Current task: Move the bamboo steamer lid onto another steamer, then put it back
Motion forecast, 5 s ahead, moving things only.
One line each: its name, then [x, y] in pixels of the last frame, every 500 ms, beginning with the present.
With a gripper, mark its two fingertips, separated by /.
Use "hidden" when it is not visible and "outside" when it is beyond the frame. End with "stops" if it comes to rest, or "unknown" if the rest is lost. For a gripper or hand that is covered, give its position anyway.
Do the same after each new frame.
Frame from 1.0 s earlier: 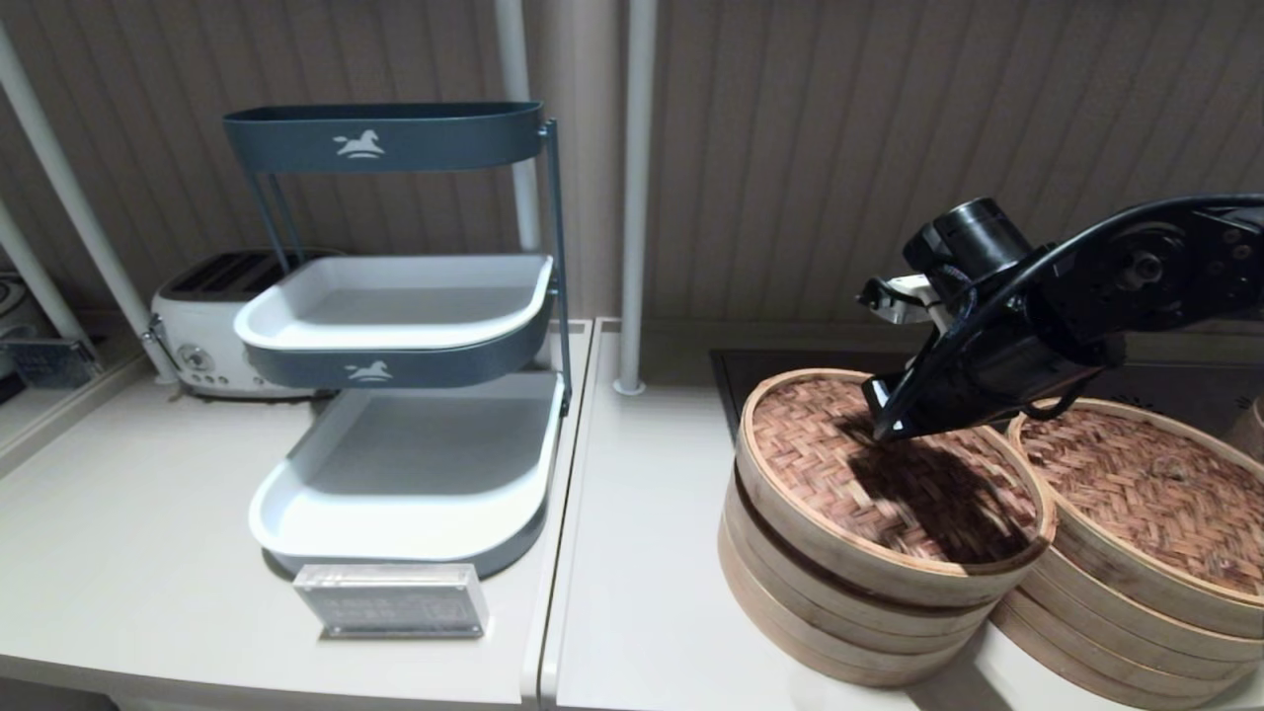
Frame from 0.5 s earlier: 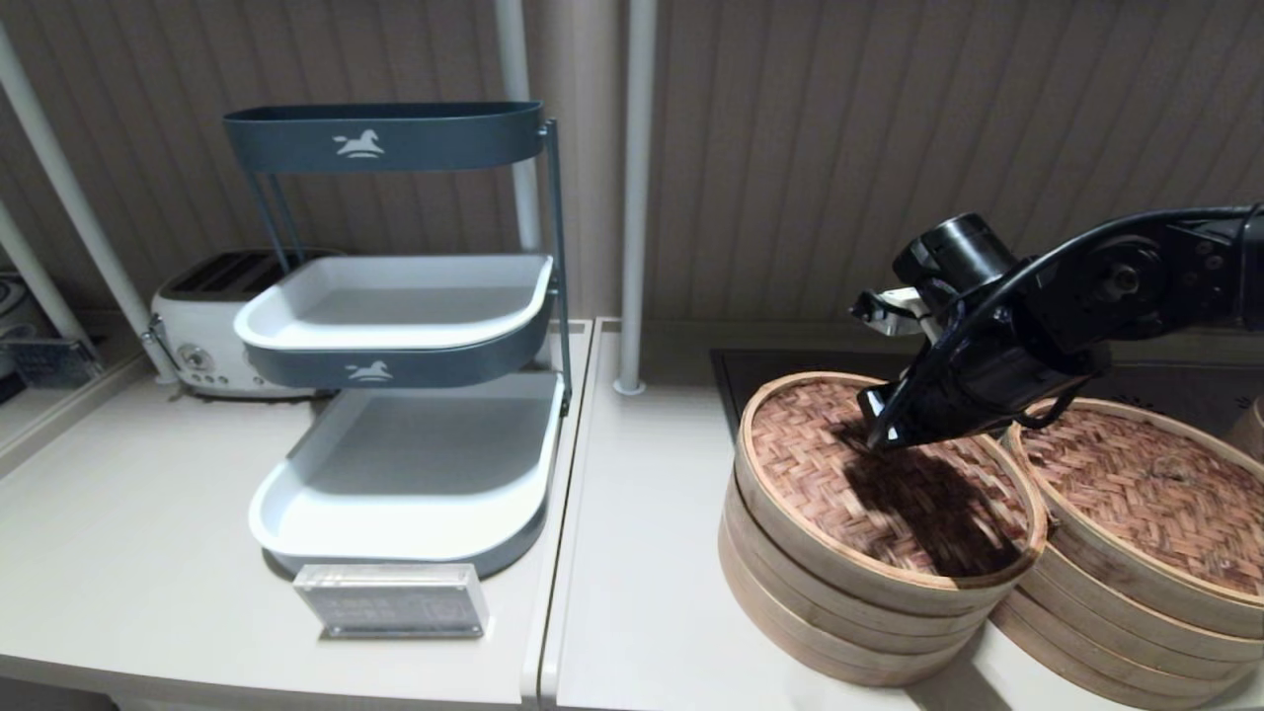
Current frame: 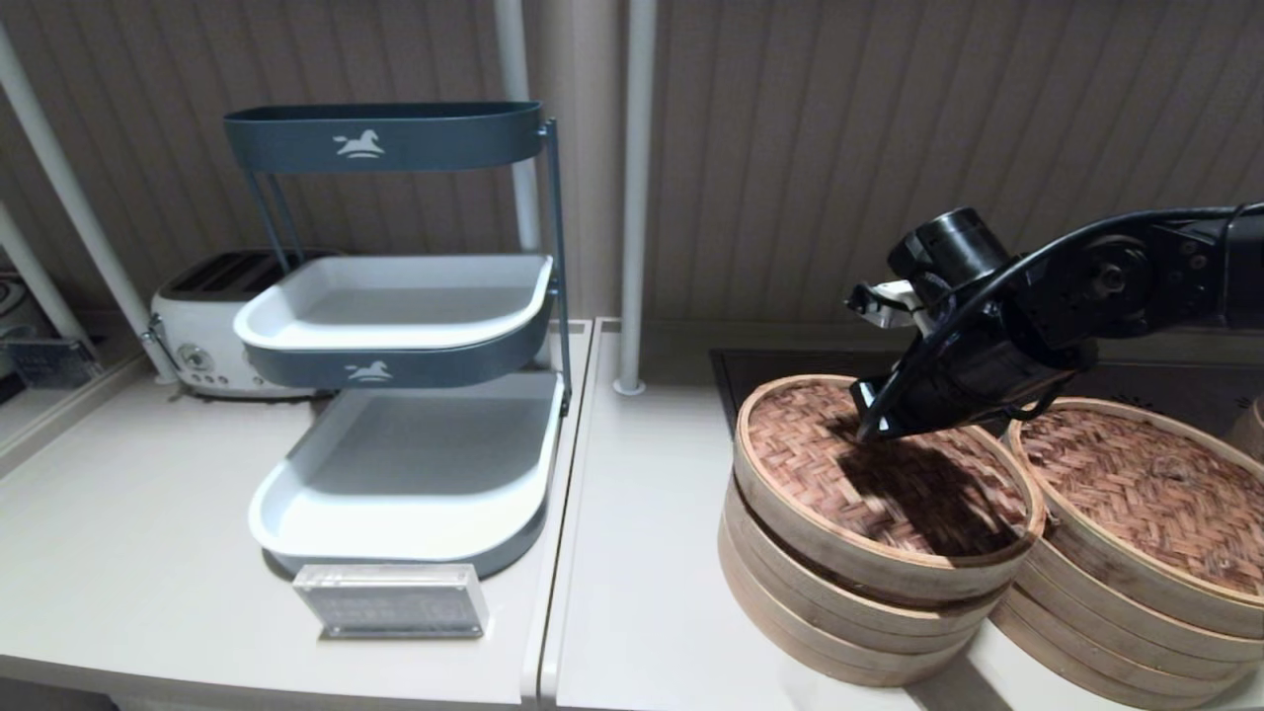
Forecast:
robot's right gripper: [871, 425]/[875, 425] [874, 437]/[878, 436] [880, 447]/[883, 446] [886, 440]/[890, 439] [879, 442]/[883, 441] [878, 438]/[881, 437] [879, 442]/[883, 441] [876, 440]/[888, 438] [854, 437]/[919, 425] [915, 386]/[971, 380] [1125, 416]/[1130, 416]

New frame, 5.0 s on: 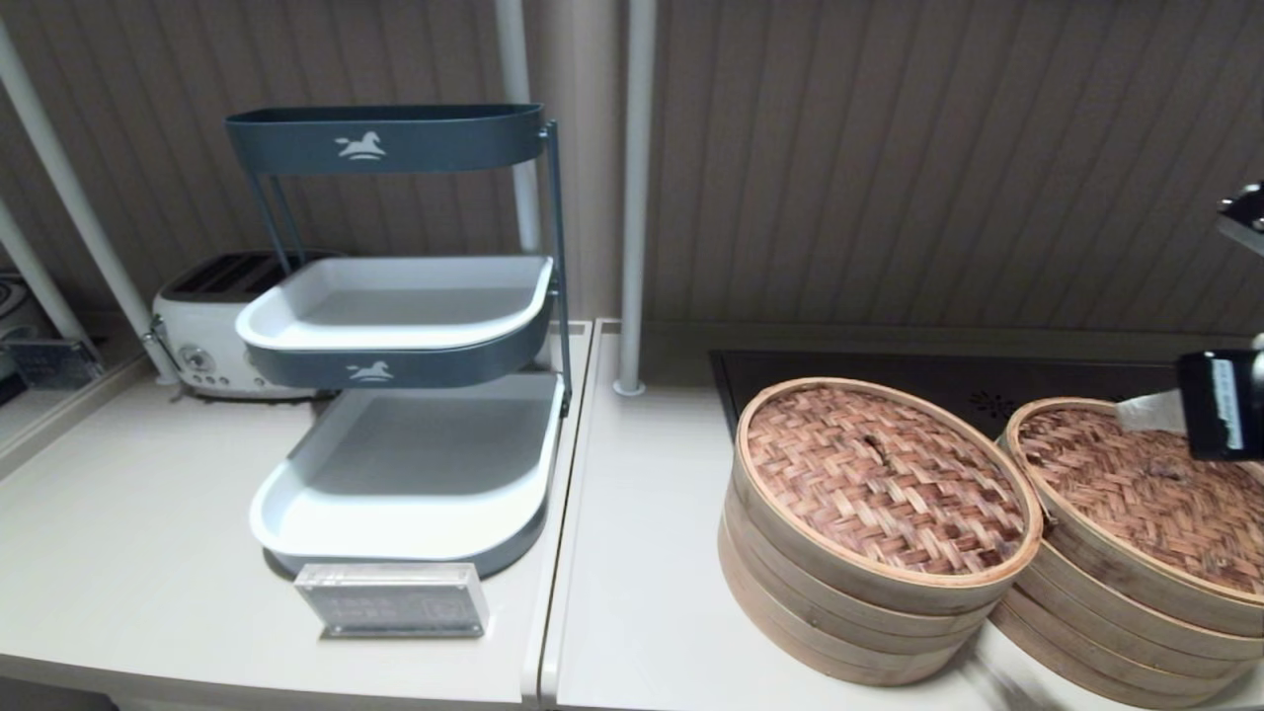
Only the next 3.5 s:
robot's right gripper: [1125, 416]/[1130, 416] outside outside outside outside outside outside outside

